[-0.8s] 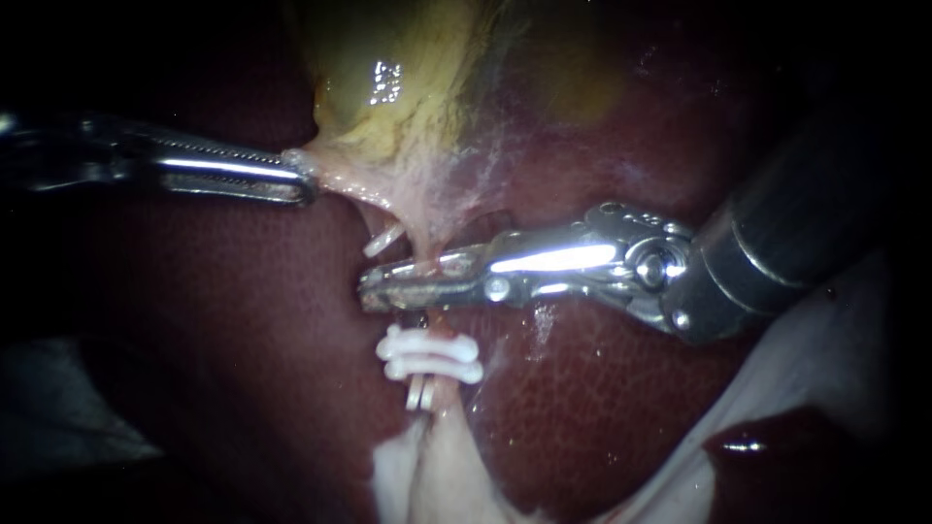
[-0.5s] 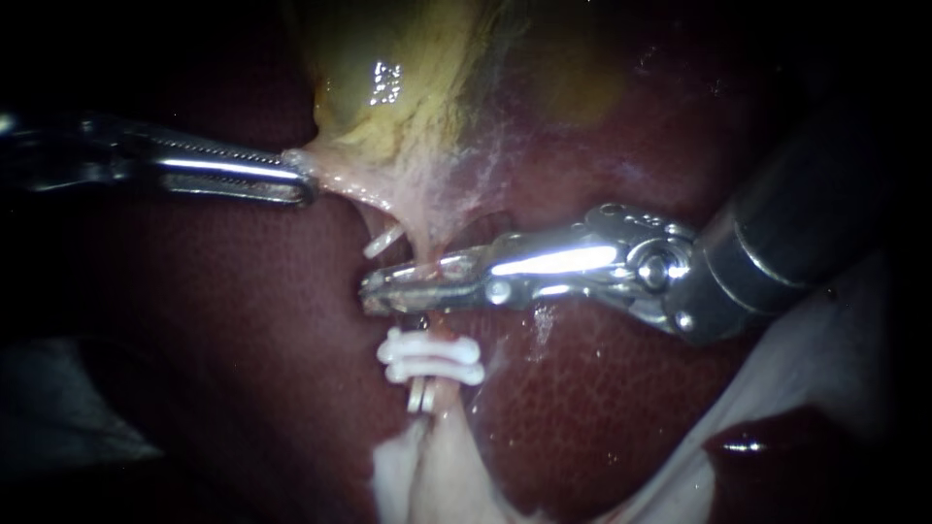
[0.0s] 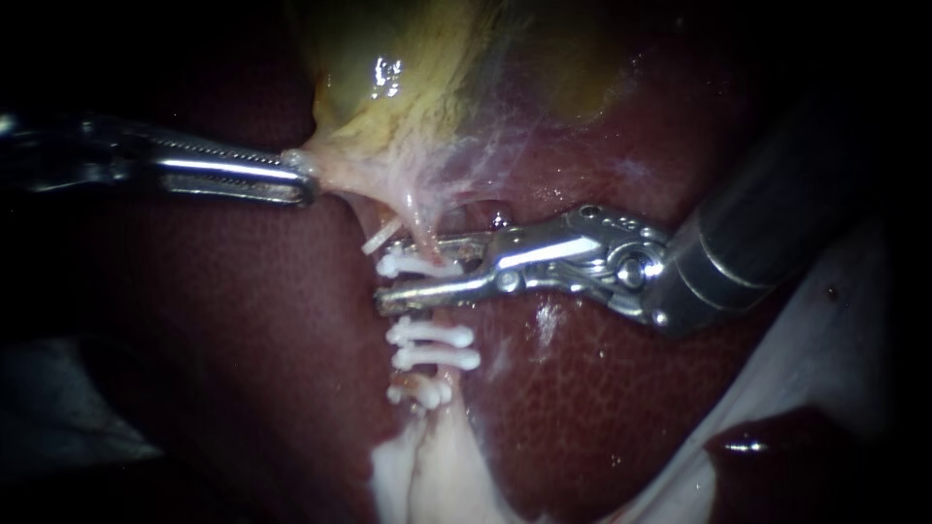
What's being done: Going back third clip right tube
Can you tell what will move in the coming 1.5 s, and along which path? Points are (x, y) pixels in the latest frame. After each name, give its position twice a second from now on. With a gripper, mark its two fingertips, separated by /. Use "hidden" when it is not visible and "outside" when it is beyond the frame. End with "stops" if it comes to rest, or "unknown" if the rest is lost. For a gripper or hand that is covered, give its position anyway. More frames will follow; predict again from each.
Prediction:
right gripper: (387, 250)/(377, 301) (420, 246)/(403, 299) (494, 239)/(484, 312) (555, 243)/(555, 332)

